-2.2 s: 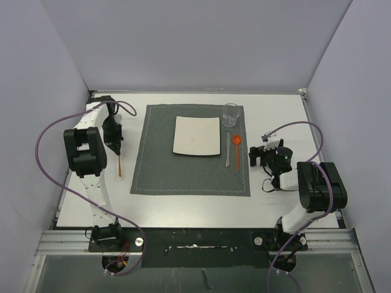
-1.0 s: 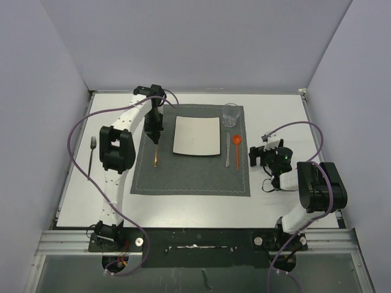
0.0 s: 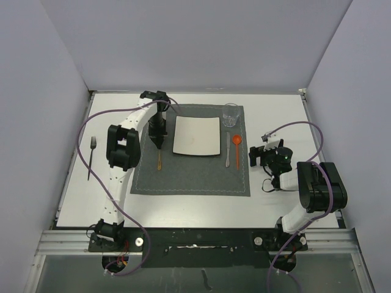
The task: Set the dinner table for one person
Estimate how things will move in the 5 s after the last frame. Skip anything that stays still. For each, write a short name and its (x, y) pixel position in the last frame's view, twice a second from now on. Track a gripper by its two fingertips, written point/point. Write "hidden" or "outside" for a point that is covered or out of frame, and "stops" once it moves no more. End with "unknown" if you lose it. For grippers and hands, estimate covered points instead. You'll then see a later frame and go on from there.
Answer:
robot's left gripper: (160, 148)/(160, 148) (161, 146)/(161, 146) (161, 148)/(162, 148) (158, 148)/(162, 148) (155, 148)/(162, 148) (155, 148)/(164, 148) (151, 135)/(161, 136) (132, 140)/(132, 140) (142, 142)/(143, 142) (124, 150)/(125, 150) (118, 139)/(118, 139)

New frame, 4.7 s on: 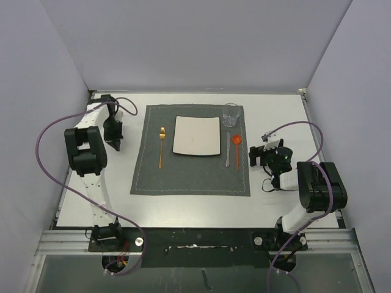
black fork: hidden (92, 157) (92, 157) (92, 157) (92, 157) (92, 157) (92, 157) (92, 157) (91, 157) (93, 155) (96, 151)
robot's left gripper: (119, 150)/(120, 150) (107, 144)/(108, 144) (98, 147)/(103, 147) (85, 152)/(96, 149) (83, 151)/(93, 148) (86, 153)/(95, 150) (86, 153)/(94, 150) (88, 154)/(95, 151) (91, 152)/(92, 152) (92, 152)/(92, 151) (96, 149)/(97, 148)

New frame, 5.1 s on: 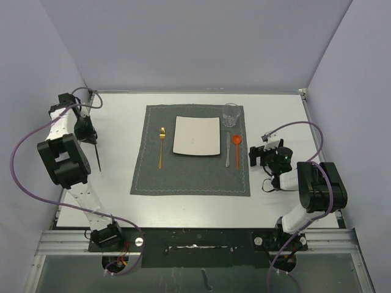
black fork: (97, 150) (115, 140) (135, 147) (145, 146) (149, 144) stops
robot's left gripper: (95, 143)/(96, 143) (116, 132)/(116, 132) (136, 142)/(137, 142) (147, 141)/(148, 141) (151, 139)/(152, 139) (152, 142)/(152, 142) (152, 142)/(153, 142) (151, 142)/(154, 142) (146, 142)/(163, 141) (146, 142)/(164, 141) (148, 118)/(167, 118)

